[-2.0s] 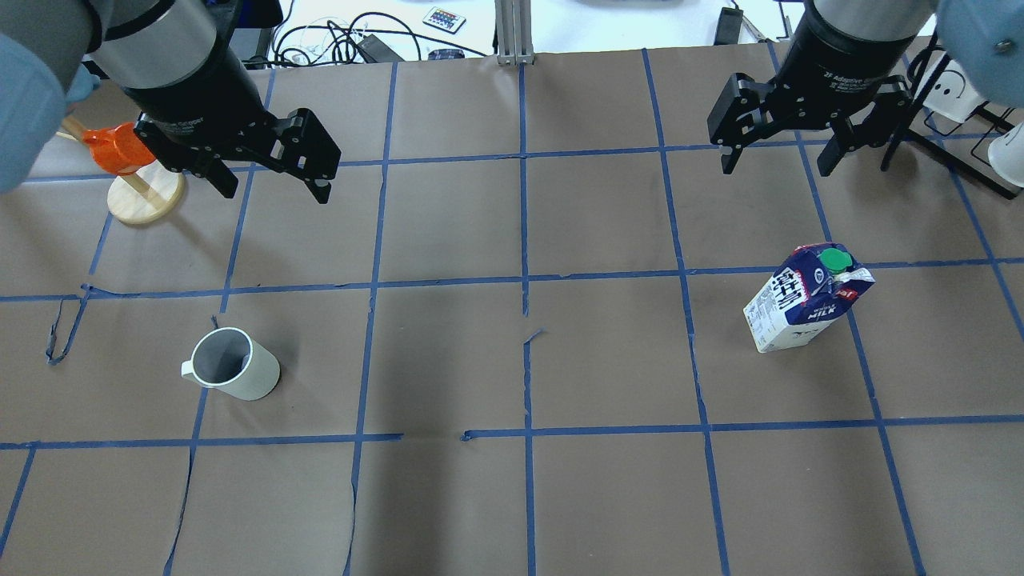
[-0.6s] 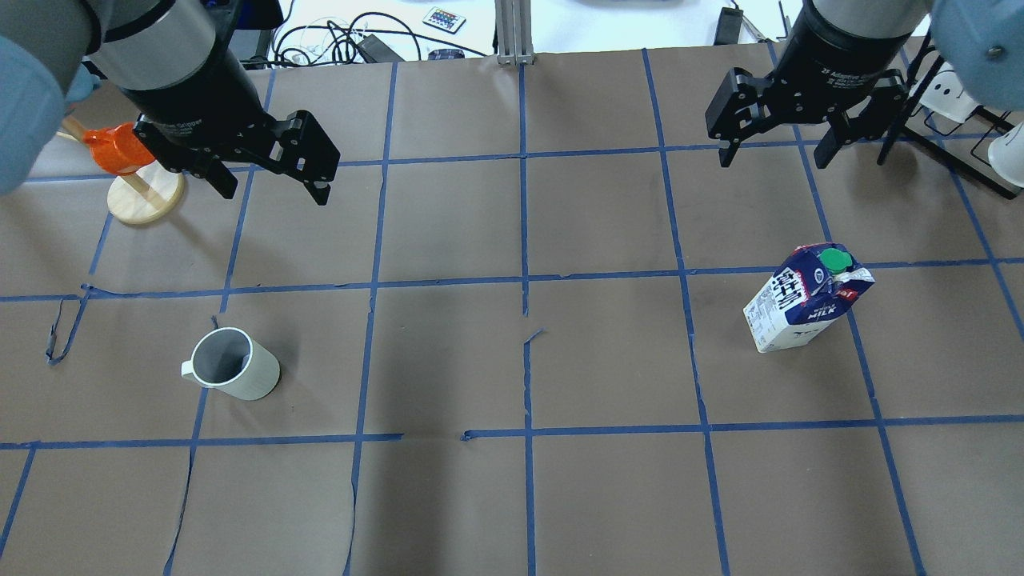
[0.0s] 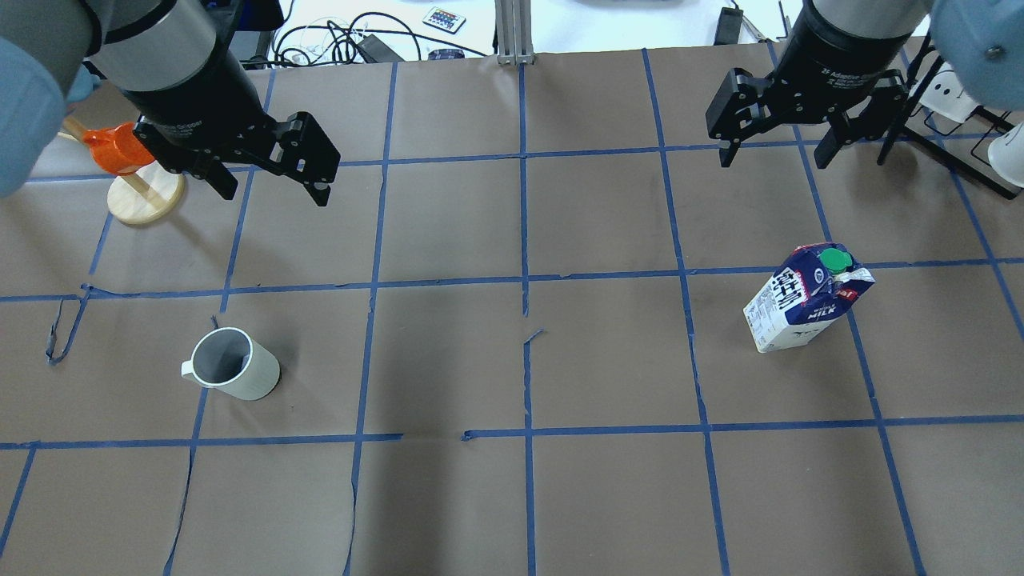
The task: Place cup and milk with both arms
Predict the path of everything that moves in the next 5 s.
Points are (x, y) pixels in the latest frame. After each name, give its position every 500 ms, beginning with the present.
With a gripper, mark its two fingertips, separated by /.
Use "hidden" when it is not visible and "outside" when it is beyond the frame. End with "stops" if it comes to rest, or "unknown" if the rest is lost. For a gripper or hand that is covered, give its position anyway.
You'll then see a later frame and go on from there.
robot's left gripper: (237, 194)/(322, 198) (237, 194)/(322, 198) (235, 192)/(320, 195) (232, 191)/(318, 194) (229, 190)/(316, 193) (230, 192)/(317, 194) (216, 198)/(303, 198) (189, 285)/(263, 276) (206, 334)/(271, 331) (220, 351)/(275, 349) (252, 361)/(257, 361)
robot's right gripper: (726, 160)/(814, 162) (729, 159)/(817, 160) (732, 158)/(819, 159) (732, 157)/(820, 159) (729, 158)/(817, 160) (729, 158)/(817, 160) (730, 159)/(818, 160) (739, 167)/(826, 166) (783, 186)/(867, 179) (803, 211)/(882, 209) (802, 239)/(878, 239)

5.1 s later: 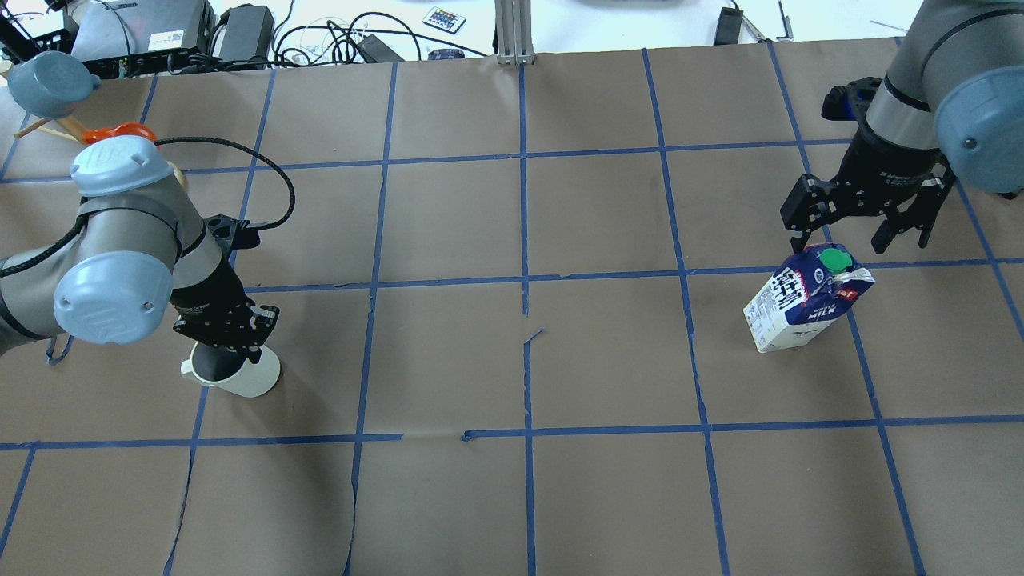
white mug: (234, 363) (297, 323) (377, 327) (459, 339) (520, 352) (523, 357) stops
blue and white milk carton: (805, 299) (805, 299) (804, 299) (804, 299) (805, 298) (781, 282) (746, 274) (684, 288) (642, 306) (620, 317) (606, 318)
robot's left gripper: (255, 358)/(257, 358) (305, 319)/(308, 319) (426, 281)/(428, 281) (532, 317)/(535, 317) (551, 345)/(553, 345) (548, 355)/(552, 355) (511, 326)/(571, 319) (426, 279)/(502, 268) (311, 234)/(393, 230) (257, 195)/(344, 195) (242, 180)/(329, 180)
robot's right gripper: (799, 245)/(875, 246) (793, 253)/(865, 254) (792, 260)/(860, 260) (799, 268)/(852, 268) (808, 268)/(839, 268) (801, 247)/(831, 248) (753, 242)/(782, 245) (685, 258)/(714, 262) (633, 279)/(662, 283) (612, 295)/(641, 299) (600, 294)/(629, 297)

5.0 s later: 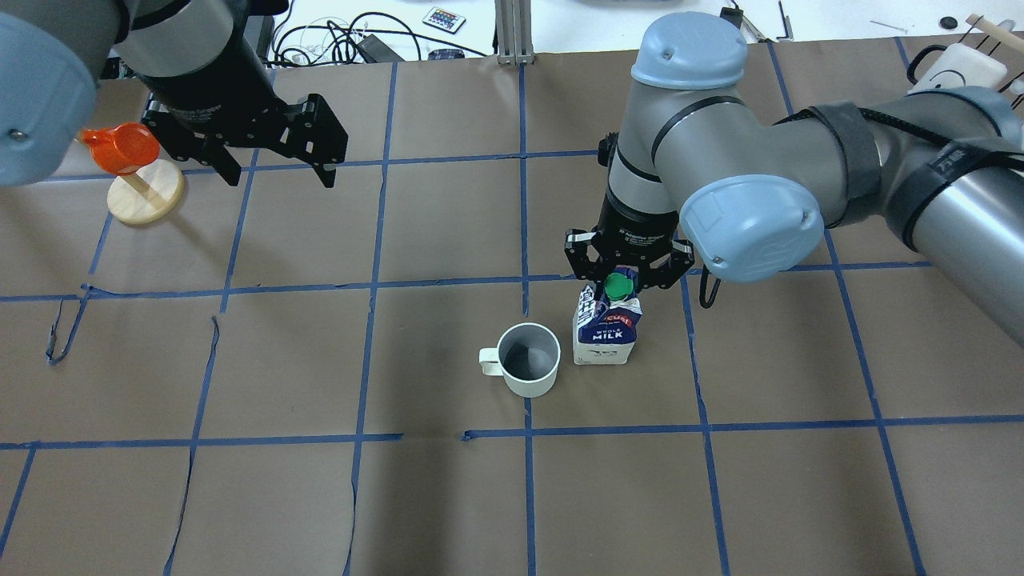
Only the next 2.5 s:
robot's right gripper: (600, 294)/(629, 297) (595, 295)/(624, 299) (588, 297)/(618, 301) (578, 272)/(647, 280) (649, 195)/(727, 205) (730, 150)/(819, 158)

